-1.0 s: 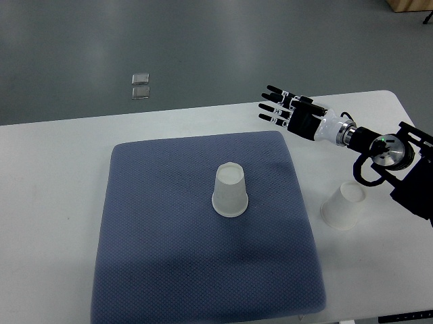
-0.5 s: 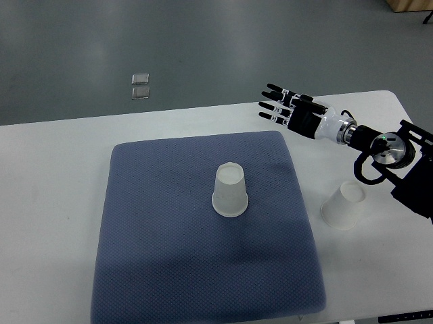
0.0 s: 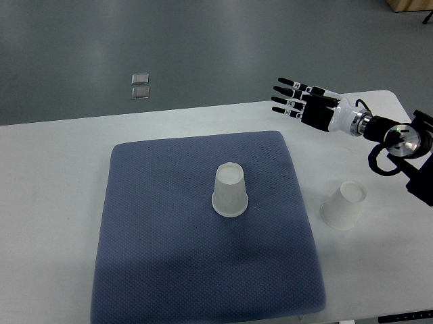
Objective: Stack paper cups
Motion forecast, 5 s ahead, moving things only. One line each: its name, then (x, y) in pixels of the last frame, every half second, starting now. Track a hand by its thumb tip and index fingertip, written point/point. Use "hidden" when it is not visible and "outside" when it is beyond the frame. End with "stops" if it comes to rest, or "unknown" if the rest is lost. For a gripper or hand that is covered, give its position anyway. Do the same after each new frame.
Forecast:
white paper cup: (343, 206) (343, 206) (343, 206) (343, 206) (343, 206) (340, 204) (339, 203) (339, 203) (339, 203) (337, 203) (326, 167)
black and white robot hand: (302, 97)/(278, 79) (330, 99)/(301, 76) (346, 129)/(317, 100) (361, 159)/(332, 124) (372, 186)/(343, 146) (367, 199)/(335, 159) (362, 205)/(327, 166) (353, 209)/(319, 169) (354, 213)/(321, 177) (346, 209)/(323, 188) (335, 172)/(313, 153)

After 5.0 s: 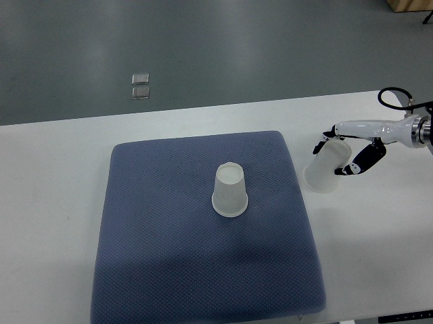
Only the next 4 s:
white paper cup: (326, 167) (270, 137) (234, 149) (231, 156) (229, 165) (230, 175) (230, 186) stops
black and white robot hand: (335, 172)/(313, 153) (281, 140)/(255, 122) (245, 152)/(217, 136) (242, 159)/(214, 144) (245, 149)/(221, 129) (253, 128)/(235, 100) (262, 107)/(248, 71) (259, 100)/(257, 75) (275, 94)/(264, 76)

